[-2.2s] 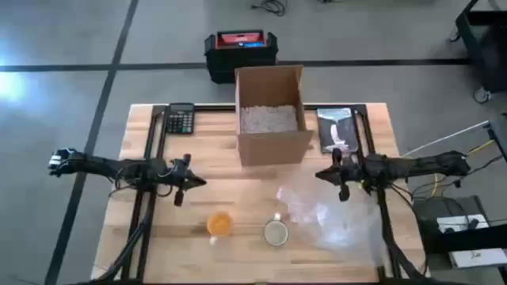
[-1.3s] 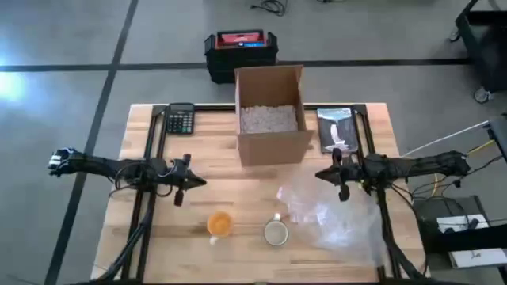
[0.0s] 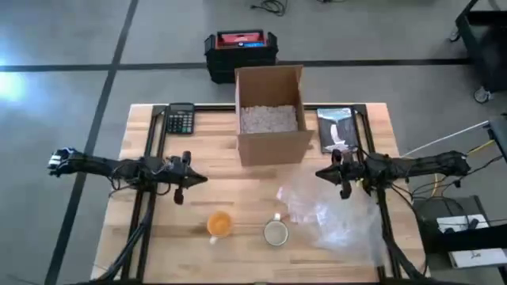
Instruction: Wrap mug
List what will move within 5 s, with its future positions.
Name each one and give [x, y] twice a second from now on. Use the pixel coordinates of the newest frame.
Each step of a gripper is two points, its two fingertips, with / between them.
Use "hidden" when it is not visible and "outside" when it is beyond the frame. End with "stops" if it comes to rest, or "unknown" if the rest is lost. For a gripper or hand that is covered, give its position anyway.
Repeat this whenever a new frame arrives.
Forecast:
bubble wrap sheet: [329, 212] [328, 211] [328, 211] [300, 202] [273, 194] [269, 191] [281, 191] stops
left gripper: [208, 180]/[208, 179] [207, 169]/[207, 169] [206, 161]/[206, 160] [217, 169]/[217, 168] [227, 177]/[227, 175] [231, 183]/[231, 181] [231, 188]/[231, 186] [232, 183]/[232, 181] stops
right gripper: [315, 174]/[315, 173] [308, 181]/[307, 177] [299, 192]/[297, 183] [285, 193]/[284, 187] [272, 194]/[271, 191] [286, 196]/[284, 192] [317, 198]/[315, 191] [318, 192]/[316, 182] [305, 207]/[302, 196] [300, 211]/[297, 203] [296, 211]/[295, 206]

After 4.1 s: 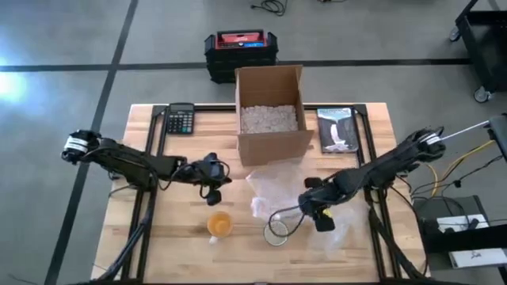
bubble wrap sheet: [284, 191] [282, 191] [281, 190] [279, 189] [275, 184] [272, 180] [271, 178] [258, 178] [249, 182] [241, 183] [232, 178]
left gripper: [232, 181]/[232, 180] [233, 182]/[233, 180] [234, 182]/[234, 180] [236, 182]/[236, 180] [243, 183]/[244, 175] [250, 184]/[251, 170] [253, 182]/[254, 176] [229, 171]/[229, 169] [221, 170]/[221, 167] [215, 169]/[215, 167] [202, 166]/[202, 164]
right gripper: [303, 211]/[299, 200] [299, 211]/[297, 203] [296, 211]/[294, 207] [291, 208]/[291, 206] [282, 191]/[282, 189] [273, 174]/[273, 172] [270, 169]/[270, 167] [289, 172]/[289, 163] [293, 184]/[293, 174] [293, 189]/[293, 181] [295, 182]/[295, 177]

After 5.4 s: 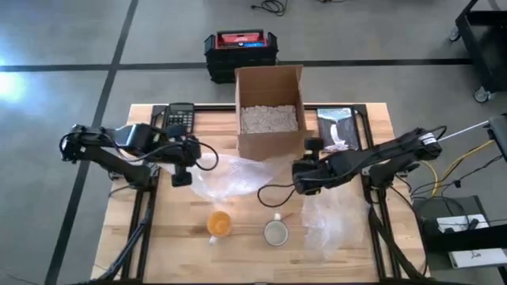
bubble wrap sheet: [226, 174] [224, 183] [222, 191] [221, 198] [225, 196] [228, 194] [232, 193] [236, 194] [233, 195] [227, 199] [227, 202]
left gripper: [193, 164]/[193, 162] [195, 178]/[195, 176] [197, 193]/[198, 190] [199, 205]/[199, 203] [198, 208]/[198, 206] [197, 211]/[197, 209] [196, 206]/[196, 203] [198, 178]/[199, 175] [194, 200]/[197, 193] [189, 222]/[190, 219] [194, 233]/[195, 230]
right gripper: [297, 177]/[297, 174] [292, 182]/[291, 180] [286, 188]/[286, 185] [281, 192]/[280, 190] [276, 190]/[275, 187] [271, 187]/[270, 185] [266, 187]/[266, 184] [263, 193]/[263, 190] [263, 192]/[263, 190] [269, 185]/[269, 182] [262, 186]/[262, 183]

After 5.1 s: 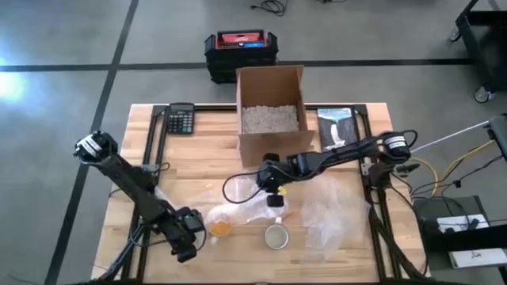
bubble wrap sheet: [227, 203] [230, 197] [231, 191] [233, 191] [233, 191] [233, 191] [232, 192] [230, 198] stops
orange mug: [219, 226] [219, 226] [219, 226] [219, 226] [219, 226] [220, 225] [225, 227] [233, 223] [233, 226] [233, 222] [230, 197]
left gripper: [195, 234]/[196, 232] [197, 221]/[198, 218] [197, 214]/[197, 211] [198, 210]/[198, 203] [198, 218]/[197, 208] [196, 224]/[195, 214] [196, 225]/[194, 216] [196, 225]/[195, 216] [187, 226]/[185, 218] [179, 226]/[177, 219] [183, 224]/[181, 217]
right gripper: [260, 186]/[260, 184] [271, 192]/[270, 190] [284, 199]/[284, 196] [288, 193]/[288, 184] [252, 207]/[251, 196] [225, 216]/[224, 209] [223, 218]/[222, 214] [229, 214]/[228, 210] [229, 216]/[228, 212] [228, 213]/[227, 209] [224, 189]/[224, 184]

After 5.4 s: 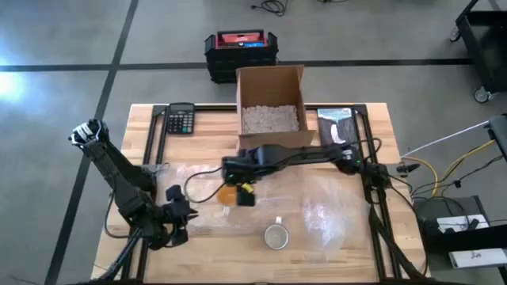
bubble wrap sheet: [230, 199] [230, 199] [230, 199] [230, 199] [230, 199] [230, 199] [227, 199] [213, 199] [206, 199] stops
left gripper: [198, 216]/[197, 211] [199, 214]/[199, 209] [199, 212]/[199, 207] [203, 205]/[202, 200] [204, 207]/[203, 202] [205, 208]/[204, 204] [205, 209]/[204, 204] [206, 209]/[205, 204] [210, 207]/[209, 202] [217, 204]/[215, 199] [223, 202]/[222, 197]
right gripper: [227, 187]/[227, 177] [250, 196]/[248, 188] [279, 202]/[277, 194] [272, 197]/[271, 194] [271, 197]/[270, 192] [273, 198]/[271, 192] [274, 200]/[273, 197] [247, 189]/[247, 187] [228, 192]/[228, 189] [233, 192]/[233, 190] [238, 193]/[238, 190]

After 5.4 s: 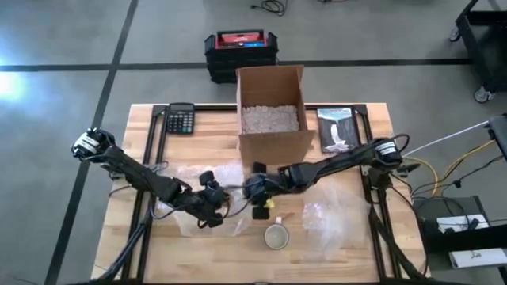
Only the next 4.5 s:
left gripper: [229, 199]/[227, 195] [230, 198]/[228, 194] [231, 197]/[229, 193] [232, 196]/[231, 192] [232, 195]/[231, 191] [233, 196]/[232, 192] [235, 196]/[233, 192] [230, 192]/[229, 189] [225, 190]/[224, 186] [234, 195]/[232, 191]
right gripper: [242, 193]/[242, 191] [239, 193]/[239, 191] [236, 194]/[236, 191] [232, 194]/[232, 192] [229, 194]/[229, 192] stops

